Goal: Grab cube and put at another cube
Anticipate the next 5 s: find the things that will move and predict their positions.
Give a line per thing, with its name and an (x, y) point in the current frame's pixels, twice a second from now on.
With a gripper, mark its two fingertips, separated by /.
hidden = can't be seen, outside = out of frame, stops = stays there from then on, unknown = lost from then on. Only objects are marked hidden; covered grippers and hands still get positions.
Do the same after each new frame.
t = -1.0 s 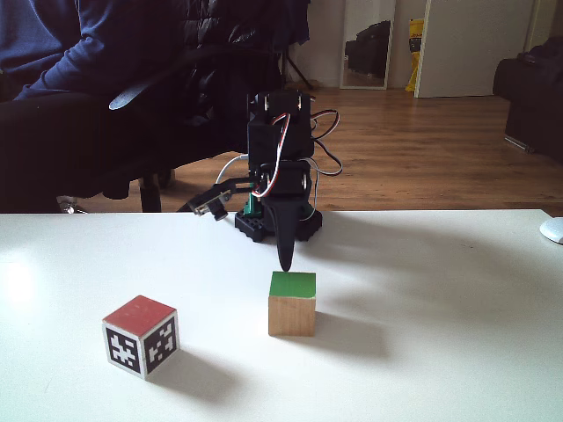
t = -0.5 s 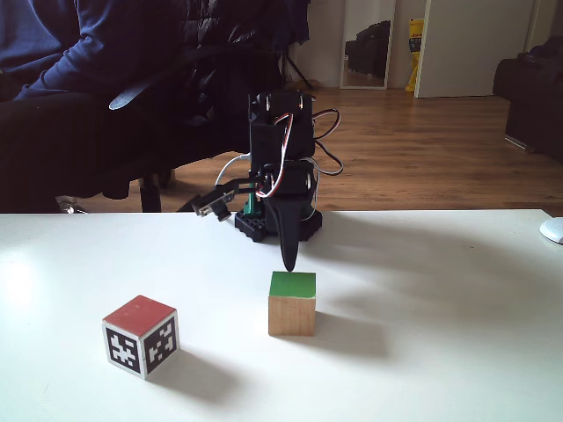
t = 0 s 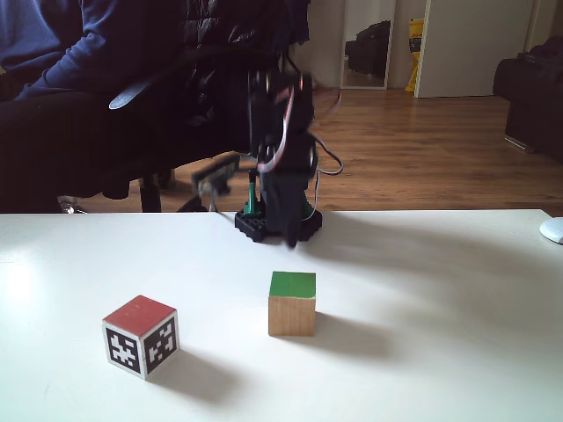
wooden cube with green top: (292, 303) (292, 303) (292, 303) (292, 303) (292, 302) (275, 226) (228, 244) (181, 261) (134, 279) (140, 287) (141, 288)
black robot gripper: (292, 248)/(291, 244) (306, 238)/(304, 234) (296, 269)/(294, 253) (289, 316)/(289, 285) (288, 331)/(287, 302) (270, 246)/(273, 230) (216, 264)/(233, 244) (162, 282)/(194, 258) (107, 300)/(154, 272) (99, 301)/(161, 274) (231, 247)/(248, 228)

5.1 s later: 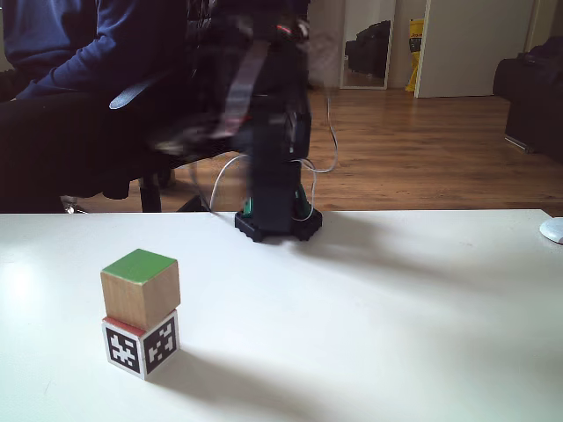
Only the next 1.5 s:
black robot gripper: (264, 234)/(269, 216) (296, 250)/(297, 244) (304, 269)/(307, 265) (305, 269)/(306, 265)

